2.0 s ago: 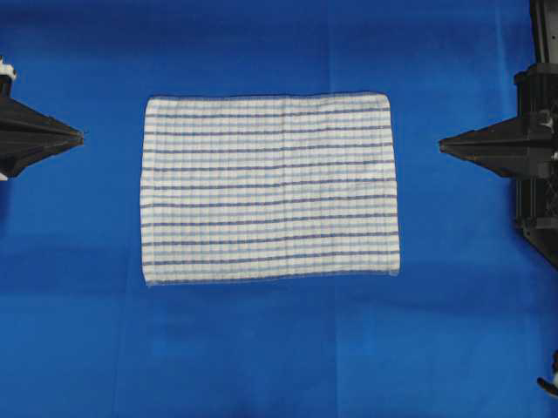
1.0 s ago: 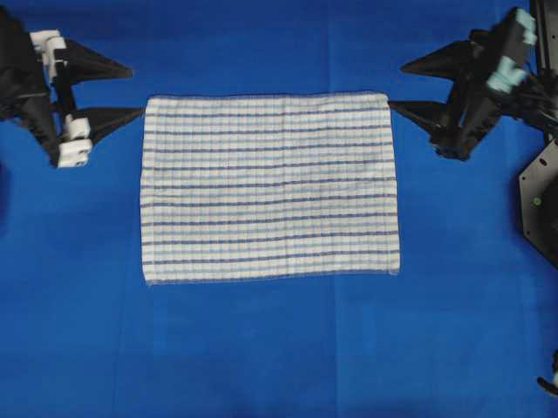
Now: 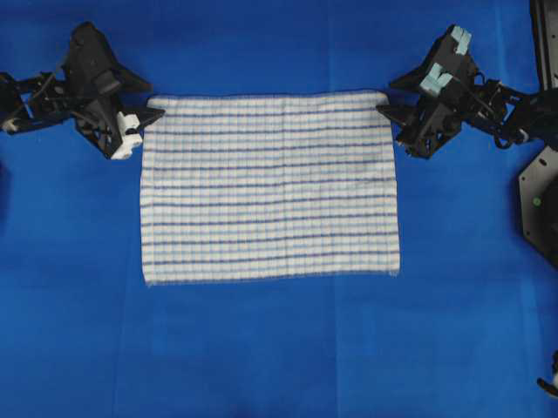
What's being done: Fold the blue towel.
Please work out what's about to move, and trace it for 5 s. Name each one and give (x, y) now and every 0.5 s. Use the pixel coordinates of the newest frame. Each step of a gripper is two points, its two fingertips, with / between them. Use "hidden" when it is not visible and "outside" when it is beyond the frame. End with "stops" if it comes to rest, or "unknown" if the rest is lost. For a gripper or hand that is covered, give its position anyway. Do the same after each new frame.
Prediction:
blue-striped white towel: (269, 187) (272, 183) (272, 179) (275, 186) (273, 212) (272, 224) stops
robot's left gripper: (152, 89)/(165, 115) (164, 102)/(166, 107) (159, 97)/(161, 102) (167, 126)/(169, 131) (166, 209)/(165, 215) (159, 242)/(158, 248) (160, 237)/(157, 257) (160, 216)/(155, 256) (159, 176)/(159, 216) (162, 182)/(165, 213) (163, 198)/(164, 205)
robot's right gripper: (379, 110)/(396, 87) (386, 100)/(387, 98) (387, 89)/(388, 87) (393, 115)/(395, 113) (404, 179)/(404, 176) (406, 209)/(407, 206) (401, 221)/(404, 201) (397, 230)/(402, 183) (395, 189)/(408, 145) (387, 186)/(402, 150) (389, 181)/(391, 174)

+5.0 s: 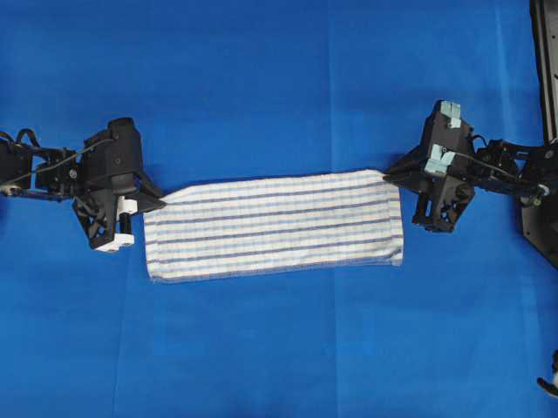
blue-striped white towel: (274, 226) (274, 220) (274, 208) (275, 190) (274, 163) (280, 147) (287, 135) (297, 134) (307, 133) (300, 139) (285, 146)
robot's left gripper: (163, 199)/(164, 205) (159, 199)/(160, 205) (158, 192)/(158, 198) (165, 202)/(164, 208) (211, 235)/(211, 242) (269, 247)/(268, 253) (306, 254)/(306, 260) (345, 253)/(345, 260) (329, 245)/(330, 251) (286, 240)/(287, 246) (282, 229)/(284, 260)
robot's right gripper: (389, 180)/(391, 175) (386, 178)/(387, 175) (398, 172)/(399, 168) (399, 159)/(400, 155) (358, 79)/(359, 75) (304, 33)/(307, 29) (304, 12)/(306, 9) (338, 7)/(340, 3) (315, 13)/(317, 9) (274, 16)/(276, 13) (266, 28)/(271, 19)

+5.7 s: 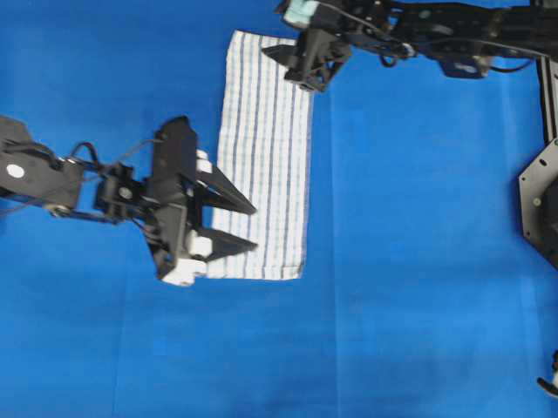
blue-striped white towel: (264, 157) (264, 157) (264, 157) (264, 157) (264, 157) (264, 157) (265, 155) (266, 152) (265, 163) (264, 190) (263, 205)
robot's left gripper: (256, 210)/(257, 249) (227, 141)/(231, 180) (207, 107)/(215, 145) (206, 96)/(214, 133) (228, 40)/(242, 75) (235, 25)/(251, 54) (243, 44)/(246, 49) (243, 44)/(246, 49) (240, 67)/(242, 73) (239, 152)/(239, 159) (236, 225)/(235, 232)
robot's right gripper: (262, 51)/(282, 7) (306, 62)/(329, 19) (326, 100)/(345, 57) (324, 97)/(344, 54) (311, 61)/(335, 23) (303, 64)/(328, 31) (312, 53)/(315, 49) (311, 52)/(313, 48) (310, 65)/(312, 61) (313, 143)/(315, 139) (310, 201)/(311, 196)

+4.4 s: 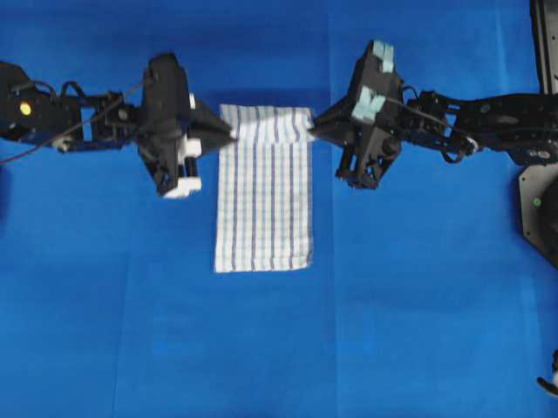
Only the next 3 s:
blue-striped white towel: (264, 187) (263, 204) (263, 209) stops
robot's left gripper: (238, 135)/(239, 141) (237, 218)/(237, 224) (234, 236)/(233, 242) (231, 239)/(230, 252) (228, 223)/(221, 271) (167, 201)/(155, 254) (93, 177)/(78, 233)
robot's right gripper: (312, 132)/(314, 127) (309, 193)/(310, 189) (310, 212)/(311, 207) (305, 236)/(310, 210) (304, 252)/(311, 200) (371, 229)/(368, 168) (441, 219)/(436, 159)

